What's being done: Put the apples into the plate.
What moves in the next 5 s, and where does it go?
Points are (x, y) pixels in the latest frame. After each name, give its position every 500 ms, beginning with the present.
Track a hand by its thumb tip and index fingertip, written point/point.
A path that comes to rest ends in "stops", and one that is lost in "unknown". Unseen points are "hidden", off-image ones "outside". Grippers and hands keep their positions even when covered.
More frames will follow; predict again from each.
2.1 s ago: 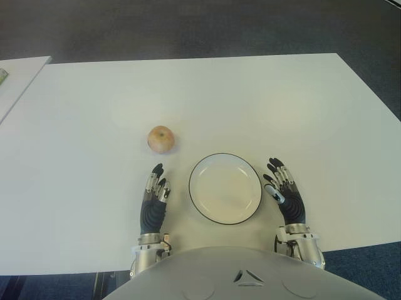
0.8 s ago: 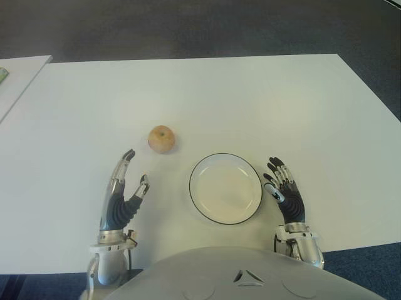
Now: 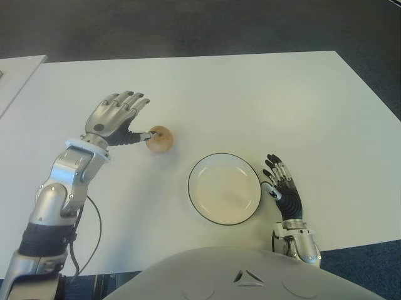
red-yellow apple: (161, 139) (162, 136) (162, 132) (163, 130) (164, 130) (165, 130) (166, 130) (167, 131) (167, 134) (167, 136) (171, 121)
left robot hand: (159, 134)/(148, 101) (162, 138)/(155, 106) (165, 142)/(162, 112) (167, 143)/(165, 114) (169, 142)/(166, 113) (171, 141)/(167, 113) (174, 140)/(169, 115) (177, 141)/(170, 117) (177, 144)/(170, 119) (176, 147)/(170, 122) (181, 135)/(175, 104)
right robot hand: (263, 183)/(273, 155) (264, 183)/(274, 155) (265, 184)/(275, 156) (266, 184)/(275, 156) (267, 183)/(276, 156) (268, 183)/(276, 156) (268, 183)/(277, 155) (269, 182)/(279, 155) (269, 181)/(280, 154) stops

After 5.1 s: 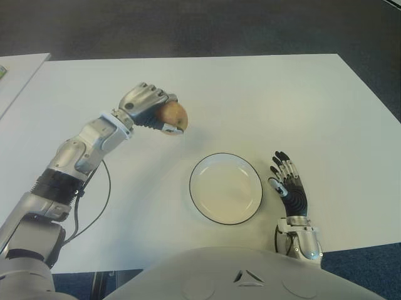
red-yellow apple: (172, 118) (184, 116) (205, 148) (226, 180) (225, 184) (225, 188) (224, 190) (225, 189) (223, 190) (222, 191) (218, 191)
left robot hand: (182, 132)/(177, 99) (195, 133)/(190, 96) (213, 168)/(214, 128) (231, 204)/(238, 160) (231, 207)/(237, 165) (230, 211)/(235, 170) (230, 213)/(234, 173) (231, 211)/(234, 172) (230, 213)/(233, 173) (228, 214)/(232, 175) (228, 208)/(232, 168)

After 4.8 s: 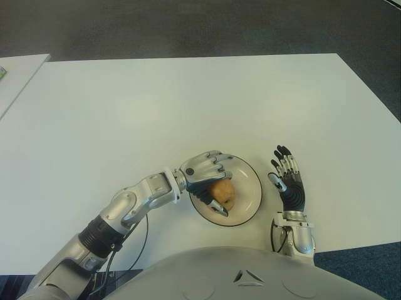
red-yellow apple: (221, 192) (215, 189) (212, 185) (211, 179) stops
left robot hand: (227, 215)/(231, 176) (229, 198)/(233, 156) (222, 182)/(221, 140) (210, 167)/(200, 128) (191, 153)/(178, 125) (173, 149)/(164, 134) (173, 147)/(164, 134) (170, 144)/(161, 130) (165, 145)/(156, 128) (159, 154)/(149, 135) (157, 164)/(147, 144)
right robot hand: (269, 174)/(283, 146) (269, 173)/(283, 146) (268, 172)/(281, 145) (266, 170)/(279, 143) (263, 165)/(276, 139) (260, 153)/(274, 130) (258, 148)/(273, 127) (255, 147)/(270, 125) (255, 149)/(269, 126) (255, 158)/(269, 133) (258, 172)/(273, 142)

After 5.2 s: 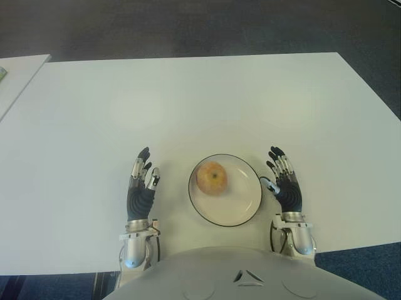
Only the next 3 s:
right robot hand: (260, 178)/(276, 147) (264, 181)/(279, 149) (266, 183)/(281, 149) stops

